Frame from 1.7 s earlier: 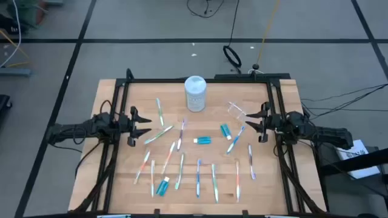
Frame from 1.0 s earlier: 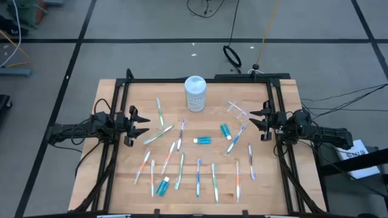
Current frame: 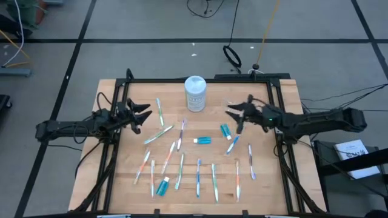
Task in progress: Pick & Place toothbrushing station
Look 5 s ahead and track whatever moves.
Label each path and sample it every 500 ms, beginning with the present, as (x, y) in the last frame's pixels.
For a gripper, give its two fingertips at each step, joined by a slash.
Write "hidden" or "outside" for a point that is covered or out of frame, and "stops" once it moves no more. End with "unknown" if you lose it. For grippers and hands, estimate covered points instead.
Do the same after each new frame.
blue and white toothbrush: (236, 140) (236, 140) (236, 140) (236, 140) (237, 140) (240, 128) (244, 113) (248, 98) (246, 104) stops
robot's left gripper: (152, 106)/(154, 112) (160, 106)/(163, 113) (165, 108)/(168, 115) (166, 109)/(169, 116) (166, 108)/(169, 115) stops
robot's right gripper: (224, 111)/(226, 106) (220, 132)/(221, 128) (235, 136)/(239, 135) (237, 133)/(240, 132) (237, 133)/(237, 133) (226, 123)/(226, 123) (240, 100)/(240, 100) (250, 91)/(250, 91) (244, 102)/(244, 102) (244, 103)/(244, 102) (245, 102)/(248, 99)

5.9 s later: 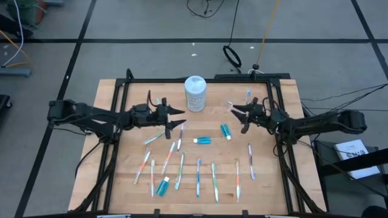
small blue mouthwash bottle: (226, 131) hidden hidden (226, 131) (223, 134) (222, 134) (222, 133) (226, 116) hidden hidden hidden
robot's left gripper: (186, 113)/(187, 121) (186, 108)/(188, 116) (184, 103)/(187, 110) (185, 100)/(188, 108) (185, 99)/(189, 106) (185, 99)/(189, 106) (186, 98)/(188, 106) (181, 91)/(185, 99) (177, 86)/(182, 93) stops
robot's right gripper: (230, 110)/(232, 106) (211, 118)/(214, 114) (222, 137)/(224, 134) (226, 137)/(229, 134) (225, 138)/(228, 136) (225, 142)/(228, 137) (226, 139)/(227, 136) (232, 118)/(232, 114) (247, 98)/(245, 95) (246, 99)/(244, 97) (252, 95)/(250, 92)

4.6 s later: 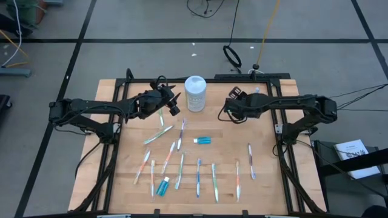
robot's left gripper: (176, 86)/(181, 93) (176, 86)/(181, 93) (176, 86)/(181, 93) (176, 86)/(181, 93) (176, 86)/(181, 92) (176, 86)/(181, 92) (182, 92)/(186, 100) (188, 108)/(189, 116) (188, 131)/(188, 139) (197, 137)/(197, 144) (196, 138)/(196, 145)
robot's right gripper: (247, 97)/(244, 95) (253, 96)/(250, 94) (250, 101)/(246, 99) (249, 106)/(246, 105) (247, 109)/(243, 107) (244, 107)/(240, 103) (240, 111)/(240, 105) (221, 131)/(222, 124) (222, 133)/(224, 127) (220, 132)/(221, 127) (220, 132)/(221, 126)

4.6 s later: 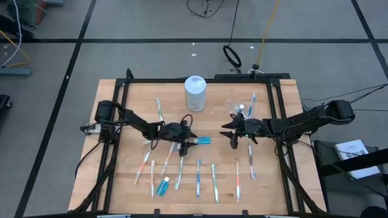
small blue mouthwash bottle: (202, 140) (202, 140) (202, 140) (207, 133) (213, 122) (221, 108) (229, 107) (236, 111) stops
robot's left gripper: (197, 138)/(197, 145) (196, 138)/(197, 145) (197, 139)/(197, 145) (196, 138)/(197, 141) (203, 130)/(203, 134) (213, 103)/(212, 107) (224, 104)/(222, 106) (233, 107)/(230, 108) (231, 104)/(228, 105) (232, 105)/(229, 106) (234, 108)/(230, 109)
robot's right gripper: (220, 132)/(221, 127) (220, 132)/(221, 126) (220, 132)/(221, 126) (221, 140)/(221, 135) (230, 144)/(230, 139) (235, 151)/(236, 146) (237, 153)/(237, 149) stops

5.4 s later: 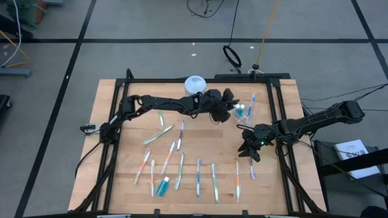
purple and white toothbrush: (181, 135) (181, 135) (181, 135) (181, 135) (181, 135) (181, 135) (185, 135) (190, 134) (195, 133) (208, 118) (223, 98)
robot's left gripper: (237, 102)/(234, 106) (218, 90)/(217, 96) (172, 94)/(173, 100) (176, 115)/(179, 120) (178, 120)/(182, 122) (180, 121)/(184, 123) (182, 124)/(184, 126) (184, 126)/(187, 129) (196, 128)/(196, 128) (219, 108)/(219, 108) (237, 87)/(237, 88)
robot's right gripper: (239, 156)/(238, 151) (238, 156)/(237, 151) (229, 141)/(228, 135) (226, 127)/(227, 121) (227, 130)/(227, 123) (227, 134)/(227, 127) (227, 134)/(227, 127) (227, 134)/(227, 127) (227, 134)/(227, 128) (237, 147)/(236, 142) (238, 148)/(238, 143)

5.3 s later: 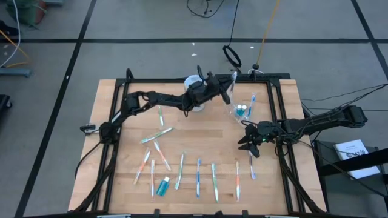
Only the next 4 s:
purple and white toothbrush: (232, 87) (232, 93) (232, 100) (239, 100) stops
robot's left gripper: (234, 80)/(234, 80) (234, 88)/(234, 88) (232, 93)/(234, 95) (228, 90)/(231, 98) (202, 80)/(206, 89) (178, 77)/(182, 85) (176, 83)/(180, 90) (179, 80)/(184, 88) (180, 80)/(184, 87)
robot's right gripper: (238, 148)/(238, 143) (238, 148)/(238, 143) (238, 148)/(238, 143) (238, 148)/(238, 143) (231, 136)/(231, 129) (220, 132)/(220, 125) (224, 142)/(227, 137) (256, 167)/(256, 161) (249, 167)/(245, 161)

